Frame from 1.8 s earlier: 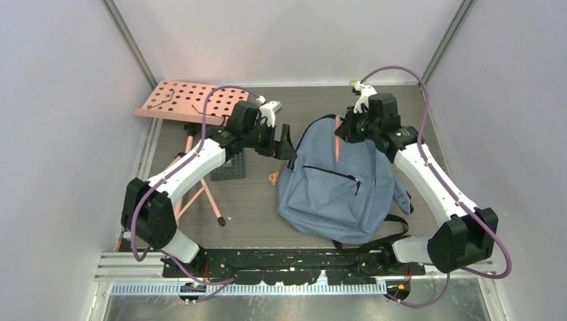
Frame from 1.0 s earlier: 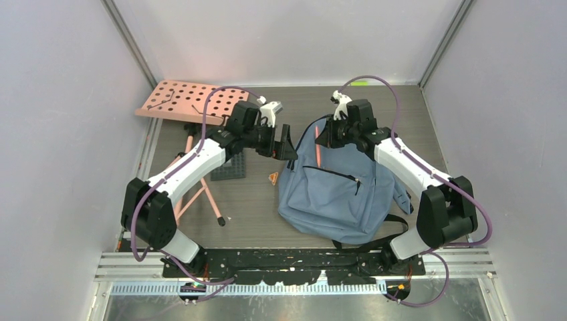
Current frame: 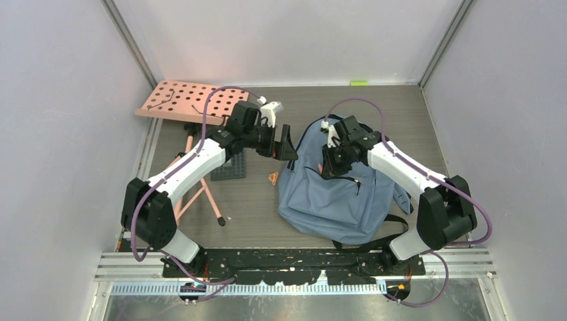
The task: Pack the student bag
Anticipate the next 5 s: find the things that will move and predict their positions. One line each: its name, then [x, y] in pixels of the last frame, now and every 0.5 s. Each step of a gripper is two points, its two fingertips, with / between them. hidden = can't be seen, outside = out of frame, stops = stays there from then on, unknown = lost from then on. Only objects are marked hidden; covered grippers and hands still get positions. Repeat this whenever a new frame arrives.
robot's left gripper: [281, 152]/[298, 157] [280, 153]/[298, 158] [280, 154]/[297, 158] [280, 154]/[297, 158] [280, 154]/[297, 158] [280, 154]/[297, 158] [259, 139]/[280, 143] [219, 123]/[241, 120] [221, 123]/[242, 120] stops
robot's right gripper: [323, 179]/[324, 178] [318, 166]/[330, 164] [315, 166]/[316, 165] [314, 177]/[316, 177] [314, 177]/[325, 175] [320, 174]/[322, 174] [312, 158]/[326, 155] [271, 162]/[284, 161] [263, 177]/[277, 176] [267, 176]/[280, 176] [267, 176]/[274, 176]

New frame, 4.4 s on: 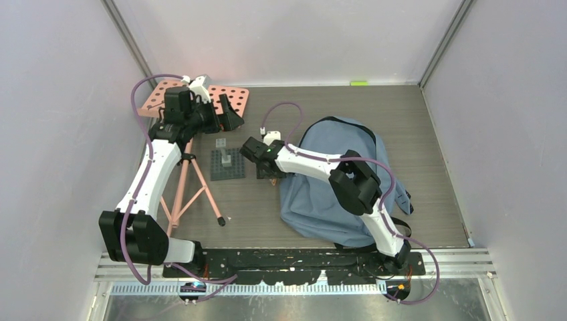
small orange sharpener: [273, 179] [273, 180] [275, 180] [296, 167] [317, 154] [324, 160] [331, 167] [326, 169] hidden hidden hidden
robot's left gripper: [222, 123]/[243, 120] [223, 123]/[244, 120] [225, 123]/[245, 120] [227, 122]/[247, 119] [256, 134]/[274, 134] [269, 144]/[287, 148] [269, 147]/[287, 151] [269, 147]/[287, 151] [269, 147]/[287, 151] [273, 149]/[291, 153] [273, 167]/[291, 170]
robot's right gripper: [266, 176]/[280, 175] [268, 176]/[274, 176] [270, 178]/[277, 178] [268, 166]/[275, 166] [312, 149]/[318, 149] [335, 159]/[337, 160] [327, 165]/[338, 166] [326, 167]/[326, 167] [324, 173]/[324, 173] [325, 187]/[325, 187] [320, 184]/[332, 183]

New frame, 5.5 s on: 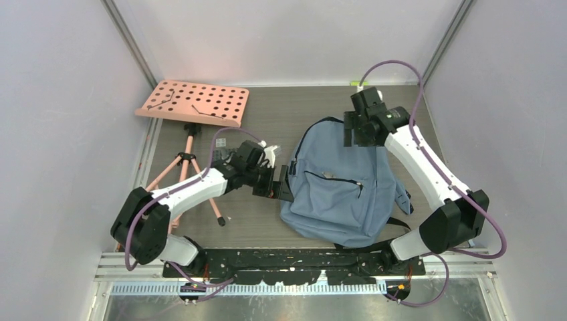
small orange sharpener: [328, 176] [328, 176] [328, 176] hidden [320, 137] [313, 146] [313, 156] [313, 161] stops
blue backpack: [338, 184] [339, 184] [339, 176] [337, 156] [317, 137] [310, 148] [309, 161] [309, 167] stops
robot's left gripper: [275, 196]/[293, 199] [271, 207]/[289, 207] [288, 212]/[289, 212] [283, 162]/[283, 162] [262, 118]/[263, 118] [263, 120]/[270, 120] [276, 121]/[295, 125] [290, 145]/[309, 149] [293, 153]/[302, 155] [291, 161]/[292, 161] [292, 160]/[297, 161]
robot's right gripper: [351, 144]/[374, 143] [370, 139]/[393, 139] [373, 139]/[379, 139] [381, 126]/[381, 126] [344, 138]/[345, 138] [341, 164]/[351, 166] [337, 154]/[357, 157] [323, 149]/[342, 152] [327, 153]/[345, 157] [307, 154]/[322, 158] [306, 156]/[314, 158]

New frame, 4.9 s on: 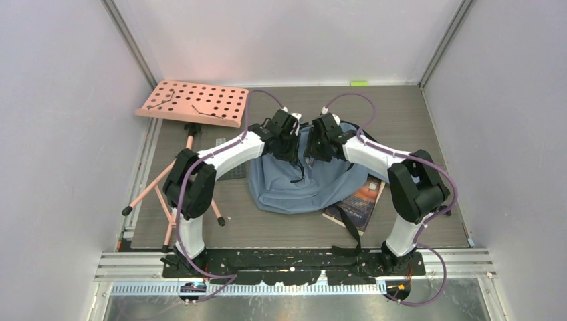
blue backpack: [307, 168] [307, 168] [305, 168] [305, 169] [304, 169] [303, 169] [303, 169] [308, 161] [315, 159] [314, 170] [316, 170]
robot's left gripper: [292, 160]/[297, 161] [294, 162]/[294, 162] [289, 154]/[290, 155] [290, 155]/[291, 155] [288, 155]/[289, 155] [287, 155]/[288, 156] [286, 156]/[287, 157] [284, 124]/[285, 124] [283, 150]/[284, 151] [277, 177]/[291, 184] [268, 176]/[285, 182]
robot's right gripper: [305, 156]/[315, 158] [314, 156]/[314, 156] [307, 150]/[307, 150] [297, 157]/[297, 157] [289, 154]/[297, 155] [305, 151]/[325, 150] [337, 173]/[358, 172] [339, 125]/[339, 125] [349, 173]/[351, 173] [332, 171]/[347, 168] [303, 174]/[311, 171]

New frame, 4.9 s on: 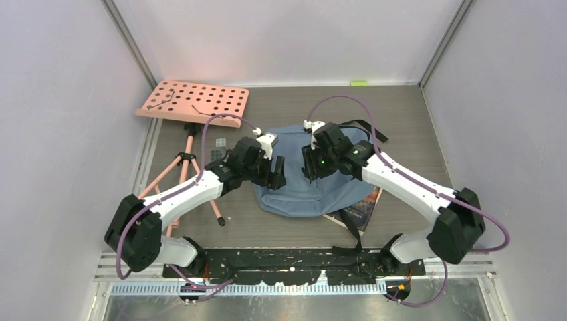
robot's left gripper: [268, 175]/[285, 182] [269, 183]/[280, 186] [275, 184]/[276, 184] [274, 179]/[274, 179] [274, 179]/[275, 179] [269, 186]/[270, 186] [269, 186]/[270, 186] stops
robot's right gripper: [305, 175]/[314, 171] [301, 174]/[308, 170] [304, 167]/[304, 167] [302, 159]/[302, 159] [305, 168]/[306, 168] [306, 170]/[316, 167] [305, 175]/[317, 172] [310, 179]/[310, 179] [309, 161]/[312, 161] [314, 176]/[330, 177] [306, 182]/[319, 183]

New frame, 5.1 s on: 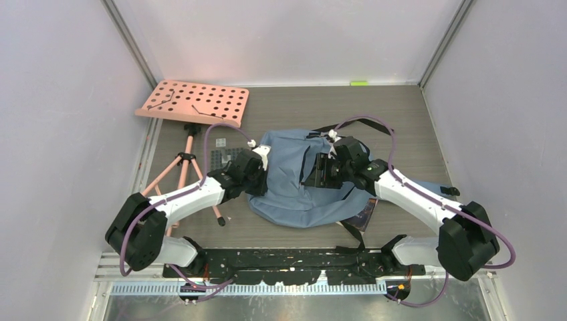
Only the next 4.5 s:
robot's left gripper: [265, 188]/[266, 188] [265, 188]/[266, 188] [267, 186]/[268, 186] [261, 175]/[277, 183] [291, 169]/[305, 179] [295, 163]/[311, 172] [303, 168]/[304, 168] [299, 174]/[299, 175] [296, 179]/[297, 180] [293, 186]/[294, 186]
robot's right gripper: [306, 184]/[316, 185] [308, 183]/[308, 183] [310, 162]/[310, 162] [308, 158]/[308, 158] [305, 158]/[305, 158] [304, 158]/[304, 158] [305, 158]/[305, 158] [309, 159]/[309, 159] [308, 161]/[308, 161] [314, 157]/[314, 157]

